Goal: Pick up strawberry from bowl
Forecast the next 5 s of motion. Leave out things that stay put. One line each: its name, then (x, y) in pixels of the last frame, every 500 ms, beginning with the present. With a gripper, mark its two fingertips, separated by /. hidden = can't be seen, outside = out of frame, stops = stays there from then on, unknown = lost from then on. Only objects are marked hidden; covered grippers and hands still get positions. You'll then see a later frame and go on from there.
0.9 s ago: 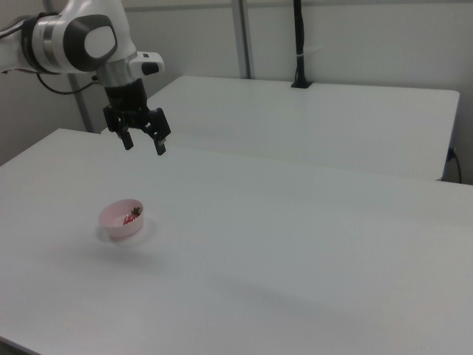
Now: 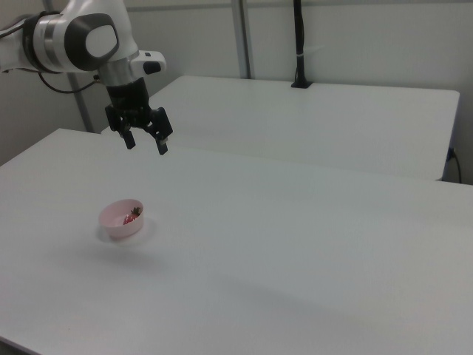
red strawberry: (131, 218) (131, 218) (131, 218) (131, 218) (130, 218) (130, 218) (128, 218) (121, 214) (122, 206) (132, 202) (161, 205)
gripper: (164, 153)/(134, 148) (158, 156)/(128, 153) (142, 178)/(112, 176) (139, 196)/(113, 194) (136, 218)/(112, 217) (134, 218)/(110, 217) (135, 227)/(111, 226) (129, 230)/(119, 229) (130, 225)/(119, 225) (129, 203)/(117, 203) (149, 194)/(139, 193)

